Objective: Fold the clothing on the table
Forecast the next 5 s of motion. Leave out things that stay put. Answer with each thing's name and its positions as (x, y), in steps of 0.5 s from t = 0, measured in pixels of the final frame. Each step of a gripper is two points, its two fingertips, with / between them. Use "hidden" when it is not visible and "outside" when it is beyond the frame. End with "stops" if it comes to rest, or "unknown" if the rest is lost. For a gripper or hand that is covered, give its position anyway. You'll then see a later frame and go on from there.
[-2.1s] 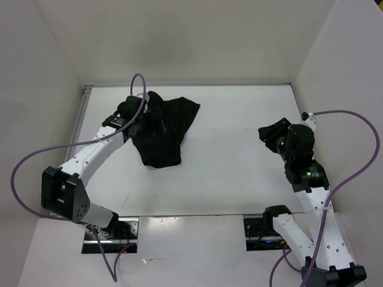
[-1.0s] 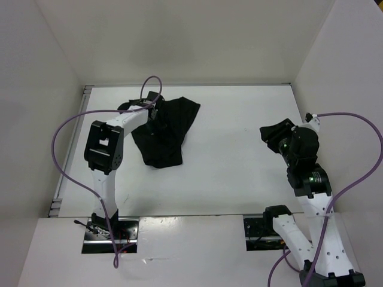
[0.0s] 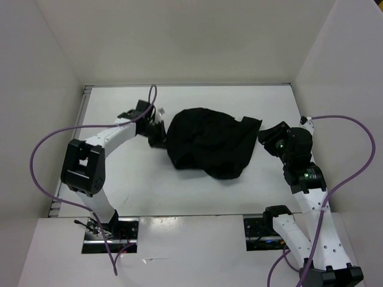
black pleated skirt: (211, 142) (204, 151) (201, 155) (201, 150) (203, 132) (205, 123) (205, 123) (205, 123) (205, 123) (205, 122) (204, 119)
robot's left gripper: (172, 148)/(172, 148) (157, 170)/(157, 170) (157, 173)/(157, 173) (157, 178)/(157, 178) (167, 141)/(167, 141) (157, 150)/(168, 145) (165, 153)/(170, 151) (156, 152)/(168, 146) (159, 154)/(166, 150) (164, 152)/(164, 152) (164, 149)/(164, 149)
robot's right gripper: (259, 132)/(264, 137) (246, 146)/(251, 151) (233, 180)/(239, 184) (229, 196)/(229, 196) (235, 153)/(235, 153) (234, 154)/(239, 156) (234, 153)/(239, 156) (236, 152)/(241, 155) (236, 155)/(241, 158) (232, 153)/(241, 158) (232, 153)/(232, 153)

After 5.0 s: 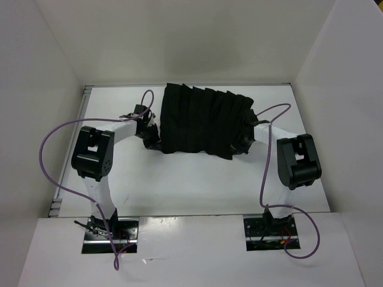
black pleated skirt: (204, 121) (212, 88) (203, 126) (202, 155) (201, 135) (196, 128) (189, 136) (183, 144) stops
robot's left gripper: (164, 149)/(164, 149) (161, 82)/(161, 82) (156, 122)/(156, 122) (154, 92)/(154, 92) (171, 107)/(171, 107) (163, 95)/(163, 95) (153, 121)/(153, 121) (147, 127)/(147, 127) (121, 111)/(136, 105) (138, 106)/(153, 102) (142, 119)/(157, 117)
robot's right gripper: (232, 153)/(232, 153) (250, 77)/(250, 77) (243, 130)/(243, 130) (251, 103)/(251, 103) (243, 115)/(243, 115) (232, 117)/(232, 117) (223, 143)/(223, 143) (213, 160)/(213, 160) (214, 164)/(229, 168) (216, 161)/(232, 168) (217, 165)/(225, 170)

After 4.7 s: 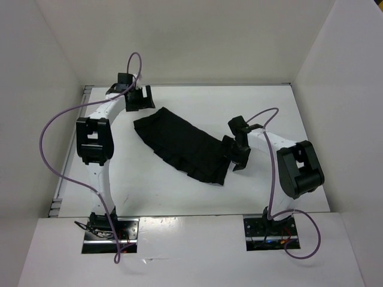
black pleated skirt: (183, 146) (183, 146) (190, 141) (191, 139) (191, 139) (191, 139) (191, 137) (191, 136) (193, 136) (197, 136) (198, 139)
robot's left gripper: (139, 109)/(155, 107) (143, 119)/(157, 117) (148, 137)/(161, 133) (168, 102)/(173, 102) (194, 125)/(194, 125) (197, 131)/(197, 131) (199, 132)/(199, 132) (163, 107)/(163, 107) (146, 130)/(146, 130) (175, 138)/(175, 138) (173, 138)/(173, 138)
robot's right gripper: (217, 162)/(232, 170) (217, 166)/(220, 168) (232, 142)/(232, 142) (231, 143)/(231, 143) (231, 143)/(231, 143) (230, 136)/(230, 136) (223, 121)/(223, 121) (224, 122)/(224, 122) (226, 119)/(226, 119) (209, 117)/(209, 117) (191, 125)/(191, 125)

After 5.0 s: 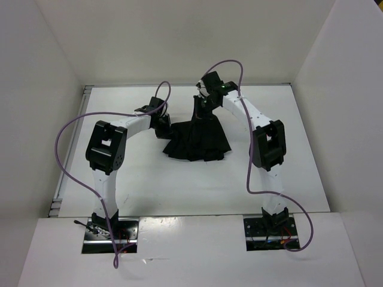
black pleated skirt: (198, 139) (198, 140) (198, 141) (198, 142) (196, 143) (196, 143) (196, 143) (194, 141) (190, 138) stops
robot's left gripper: (173, 138)/(173, 138) (173, 138)/(173, 138) (173, 138)/(173, 138) (172, 138)/(172, 138) (160, 134)/(162, 133) (178, 122)/(190, 122) (183, 130)/(199, 134) (187, 132)/(187, 132) (173, 119)/(173, 119) (152, 128)/(164, 125) (165, 125)/(170, 124)
robot's right gripper: (191, 125)/(191, 125) (190, 128)/(190, 128) (199, 130)/(199, 130) (190, 141)/(190, 141) (172, 139)/(182, 139) (206, 100)/(217, 104) (207, 112)/(217, 116) (208, 117)/(218, 121) (208, 124)/(218, 128) stops

